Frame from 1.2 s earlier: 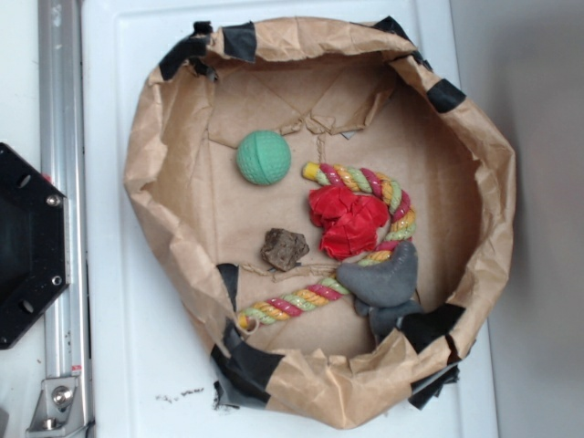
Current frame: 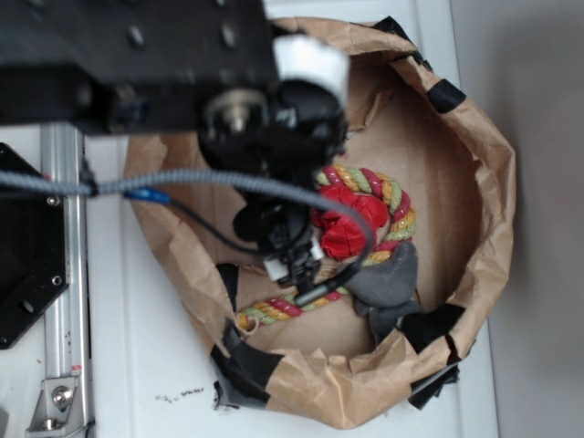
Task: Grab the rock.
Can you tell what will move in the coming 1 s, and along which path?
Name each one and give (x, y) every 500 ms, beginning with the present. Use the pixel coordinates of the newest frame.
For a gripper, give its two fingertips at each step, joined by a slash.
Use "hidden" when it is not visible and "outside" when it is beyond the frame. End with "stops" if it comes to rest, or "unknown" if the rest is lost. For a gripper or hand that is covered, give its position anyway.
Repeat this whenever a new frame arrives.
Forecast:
robot's right gripper: (248, 175)/(291, 264) (252, 231)/(281, 303) (283, 227)/(308, 300)

